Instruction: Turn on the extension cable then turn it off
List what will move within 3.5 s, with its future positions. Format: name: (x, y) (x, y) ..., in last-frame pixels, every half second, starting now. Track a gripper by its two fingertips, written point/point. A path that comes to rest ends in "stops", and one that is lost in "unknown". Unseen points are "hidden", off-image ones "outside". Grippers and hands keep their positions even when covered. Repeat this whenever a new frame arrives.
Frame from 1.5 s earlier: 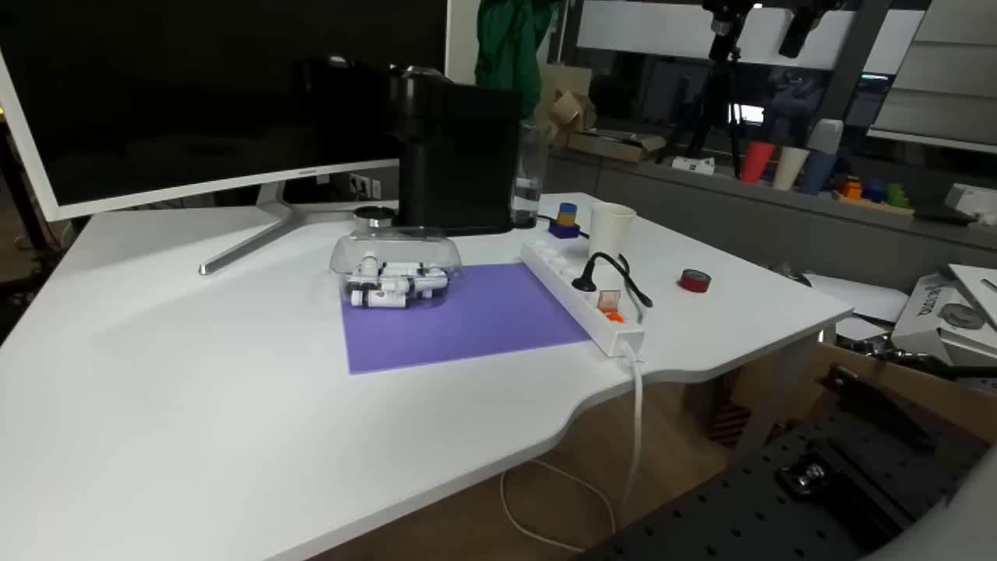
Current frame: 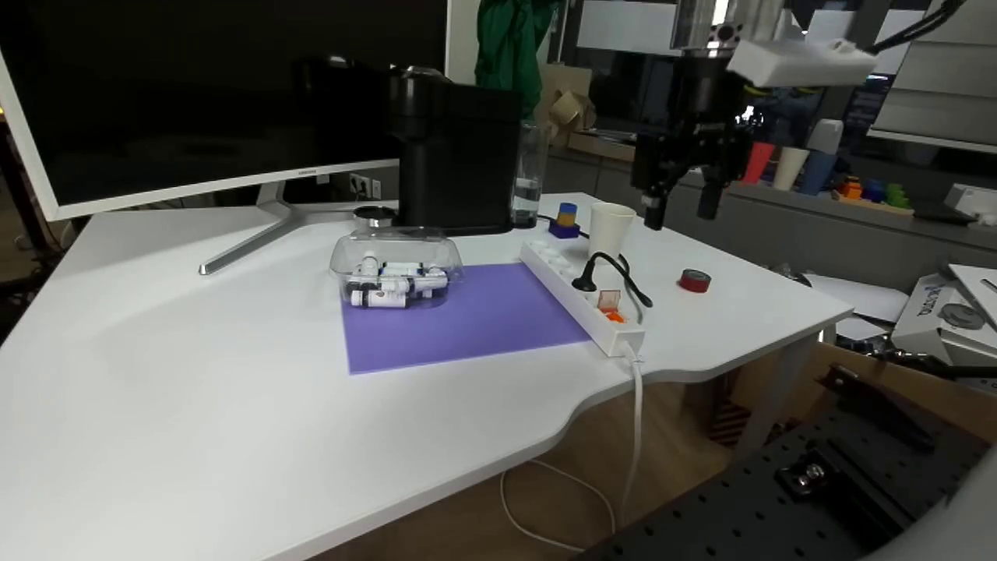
gripper: (701, 215)/(654, 225) (644, 292)/(625, 296) (617, 327)/(617, 327) (620, 321)/(619, 321) (636, 308)/(636, 308) (619, 310)/(618, 310) stops

